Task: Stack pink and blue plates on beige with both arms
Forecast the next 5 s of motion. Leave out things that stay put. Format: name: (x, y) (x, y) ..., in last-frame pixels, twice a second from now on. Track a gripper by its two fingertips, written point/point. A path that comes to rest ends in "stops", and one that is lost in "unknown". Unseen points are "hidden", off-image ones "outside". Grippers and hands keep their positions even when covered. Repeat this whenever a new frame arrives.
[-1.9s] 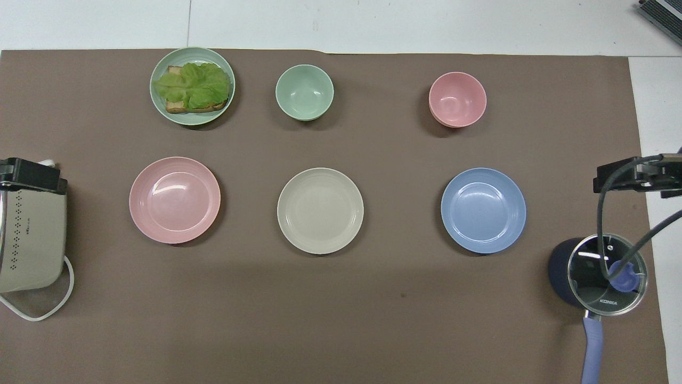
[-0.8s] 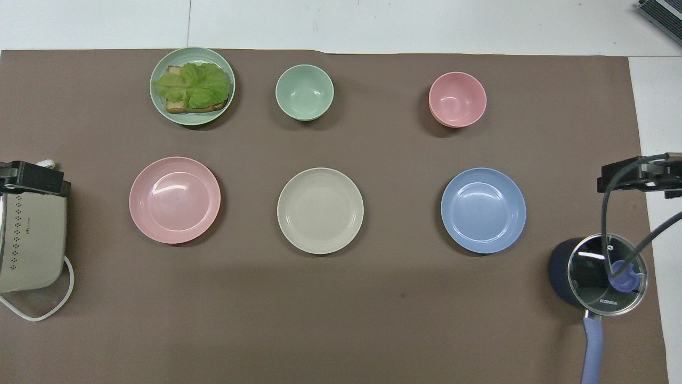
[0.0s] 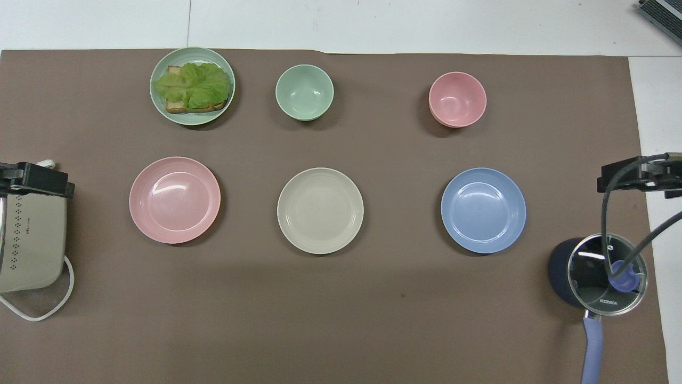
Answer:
pink plate: (175, 199) (175, 199) (175, 199) (175, 199) (175, 199) (176, 198) (164, 190) (200, 181) (266, 181) (297, 197) (311, 207)
robot's left gripper: (66, 190)/(3, 189) (92, 183)/(36, 184) (123, 185)/(76, 187) (148, 189)/(109, 191) (150, 199)/(120, 201) (132, 199)/(130, 199) (116, 194)/(114, 194) (125, 178)/(123, 179) (221, 187)/(219, 188) (260, 200)/(258, 201) (271, 211)/(269, 211)

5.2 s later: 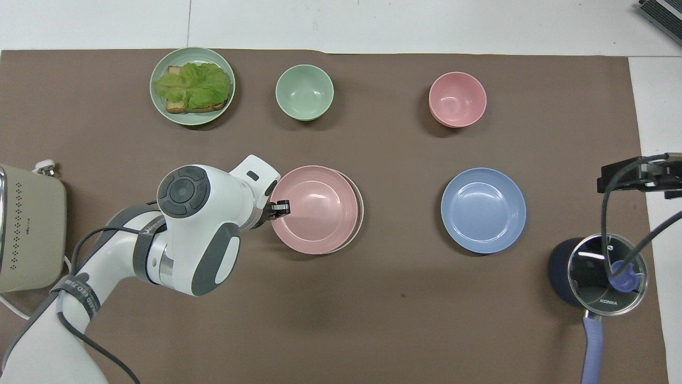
robot's left gripper: (272, 212)/(270, 213) (271, 213)/(270, 213) (271, 212)/(269, 213) (282, 209)/(256, 214) (233, 184)/(192, 191) (153, 185)/(107, 188) (103, 186)/(50, 187) (66, 191)/(5, 192) (52, 202)/outside (48, 213)/outside (45, 210)/outside
robot's right gripper: (667, 190)/(603, 185) (667, 191)/(603, 186) (667, 191)/(603, 186) (667, 191)/(603, 186) (667, 191)/(603, 186) (671, 189)/(607, 185) (651, 182)/(592, 181) (603, 186)/(555, 186) (557, 189)/(518, 190) (542, 202)/(507, 202) (527, 203)/(515, 204)

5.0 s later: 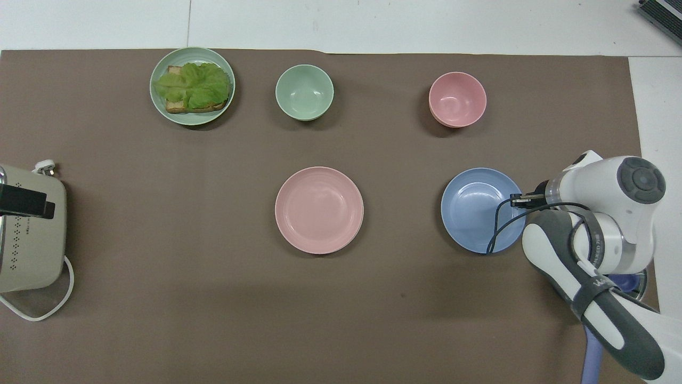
blue plate: (484, 210) (479, 202) (436, 203) (373, 207) (334, 213) (321, 221) (318, 219) (320, 211) stops
robot's right gripper: (526, 203)/(516, 204) (523, 199)/(521, 199) (488, 198)/(486, 198) (415, 205)/(413, 205) (380, 212)/(378, 212) (364, 222)/(362, 222) (364, 219)/(362, 219) (365, 212)/(360, 212) (395, 195)/(360, 193) (500, 181)/(456, 175) (613, 190)/(558, 181)

